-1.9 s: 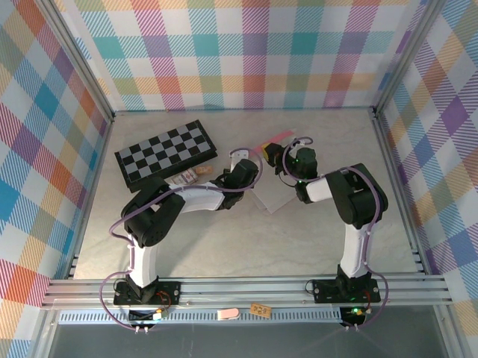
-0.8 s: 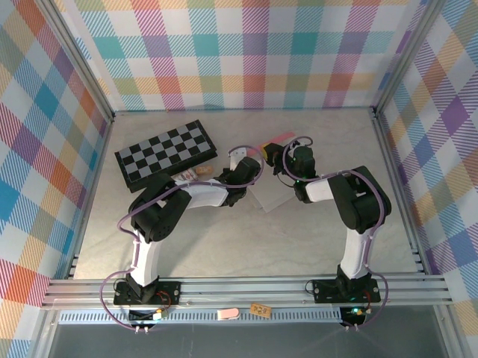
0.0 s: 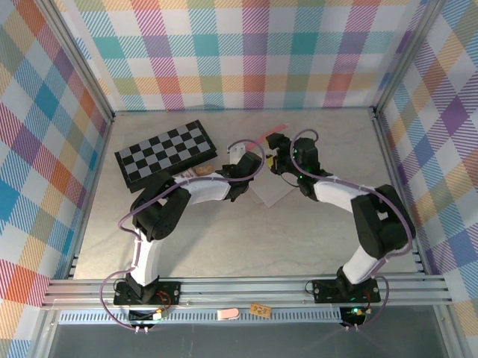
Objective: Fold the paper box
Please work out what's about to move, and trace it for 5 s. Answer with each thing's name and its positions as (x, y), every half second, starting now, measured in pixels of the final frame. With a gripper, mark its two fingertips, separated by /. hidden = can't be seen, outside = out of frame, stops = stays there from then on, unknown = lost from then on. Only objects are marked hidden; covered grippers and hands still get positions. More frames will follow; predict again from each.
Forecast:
pink and white paper box: (272, 166) (278, 171) (267, 156) (268, 169) (269, 178) (270, 178) (271, 179) (272, 179) (273, 177) (274, 170) (274, 164)
robot's left gripper: (236, 163)/(237, 163) (239, 166)/(240, 166) (229, 154)/(230, 154) (233, 168)/(234, 168) (237, 171)/(238, 171) (237, 170)/(238, 170) (238, 167)/(238, 167) (238, 168)/(239, 168) (239, 166)/(240, 167) (239, 160)/(240, 160) (237, 150)/(238, 150)
robot's right gripper: (267, 138)/(268, 154) (298, 109)/(306, 131) (313, 113)/(325, 132) (305, 134)/(319, 150) (301, 138)/(311, 154) (297, 141)/(307, 152) (298, 135)/(309, 147) (293, 144)/(301, 153) (293, 145)/(295, 148) (297, 129)/(301, 144) (307, 163)/(316, 175)

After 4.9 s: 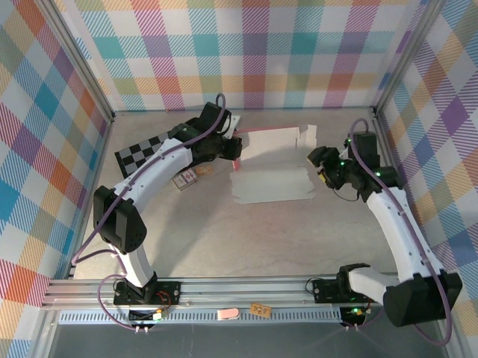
pink and white paper box: (274, 164) (275, 164) (275, 163) (274, 162) (273, 161) (271, 163) (272, 162) (264, 141) (263, 136) stops
robot's left gripper: (237, 150)/(238, 150) (238, 150)/(239, 151) (238, 151)/(239, 152) (238, 150)/(239, 150) (238, 150)/(239, 150) (236, 151)/(237, 151) (236, 151)/(237, 151) (229, 137)/(230, 137) (228, 139)/(229, 139) (232, 141)/(233, 141) (232, 143)/(233, 143)
robot's right gripper: (310, 158)/(318, 171) (301, 160)/(310, 169) (299, 153)/(306, 160) (294, 152)/(300, 158) (288, 151)/(294, 156) (286, 156)/(292, 160) (280, 153)/(291, 160) (292, 116)/(301, 126) (315, 100)/(317, 106) (301, 110)/(301, 114) (295, 113)/(296, 119)

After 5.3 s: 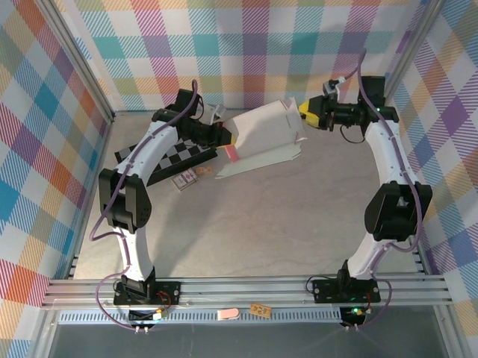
pink and white paper box: (264, 137) (262, 137) (260, 136) (258, 137) (255, 139) (256, 142) (255, 147) (259, 149) (261, 151) (264, 153) (265, 154)
robot's left gripper: (233, 143)/(233, 143) (233, 142)/(234, 142) (232, 142)/(233, 142) (232, 143)/(233, 143) (230, 147)/(230, 147) (230, 148)/(230, 148) (228, 152)/(229, 151) (231, 153)/(232, 152) (232, 153)/(233, 153) (235, 151)/(236, 151) (237, 151)/(238, 151)
robot's right gripper: (300, 109)/(301, 115) (306, 106)/(306, 112) (293, 111)/(294, 116) (282, 116)/(287, 119) (278, 122)/(286, 124) (275, 127)/(284, 128) (275, 134)/(281, 133) (284, 135)/(284, 135) (282, 141)/(287, 139) (291, 138)/(291, 138) (290, 139)/(292, 139)

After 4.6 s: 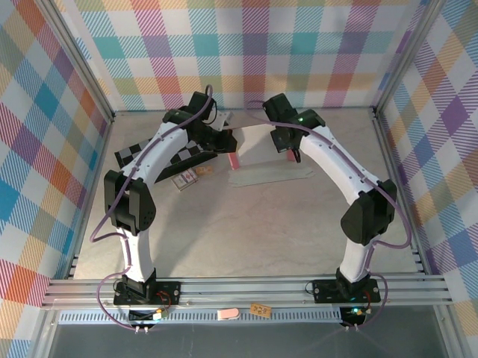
pink and white paper box: (264, 154) (266, 154) (267, 153) (268, 148) (267, 144) (268, 141) stops
robot's left gripper: (236, 151)/(237, 151) (237, 151)/(237, 151) (237, 153)/(237, 153) (237, 148)/(238, 148) (238, 146)/(239, 146) stops
robot's right gripper: (292, 137)/(293, 137) (289, 140)/(292, 139) (288, 145)/(293, 144) (289, 146)/(296, 145) (295, 140)/(296, 140) (289, 135)/(299, 133) (282, 131)/(300, 132) (290, 119)/(307, 124) (312, 117)/(321, 122) (302, 117)/(308, 121) (291, 126)/(298, 127)

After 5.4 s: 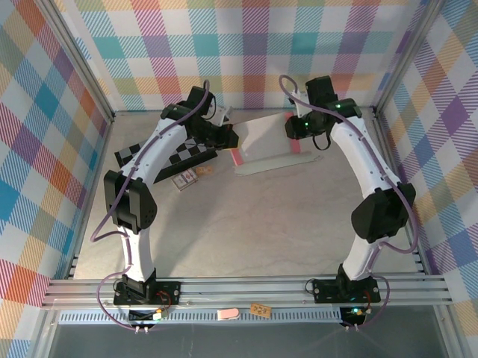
pink and white paper box: (269, 142) (270, 143) (271, 144) (272, 144) (273, 145) (274, 146) (273, 148) (274, 147) (275, 150) (270, 173) (264, 200)
robot's left gripper: (239, 147)/(239, 147) (240, 148)/(241, 148) (240, 148)/(241, 148) (240, 148)/(241, 147) (242, 148)/(243, 148) (244, 148)/(245, 148) (242, 149)/(242, 149) (243, 147)/(244, 147) (244, 146)/(245, 146) (243, 179)/(244, 179) (240, 196)/(243, 196)
robot's right gripper: (290, 131)/(297, 130) (292, 132)/(300, 130) (289, 134)/(296, 133) (292, 136)/(296, 134) (299, 134)/(300, 134) (302, 133)/(302, 133) (295, 138)/(298, 137) (290, 135)/(301, 134) (301, 134)/(302, 134) (298, 173)/(299, 173) (293, 188)/(293, 188)

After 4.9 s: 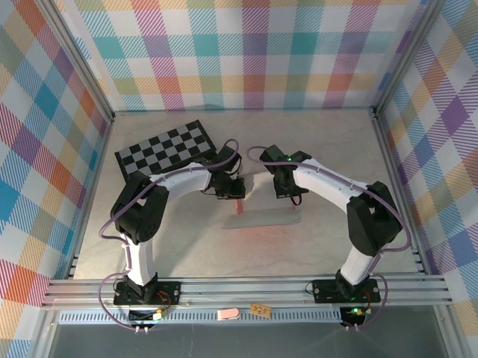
robot's left gripper: (240, 197)/(242, 197) (238, 194)/(244, 194) (238, 193)/(246, 193) (238, 193)/(248, 191) (234, 190)/(244, 188) (229, 188)/(240, 186) (221, 190)/(230, 189) (221, 198)/(227, 197) (228, 195)/(233, 194) (232, 194)/(239, 193) (232, 194)/(240, 194)

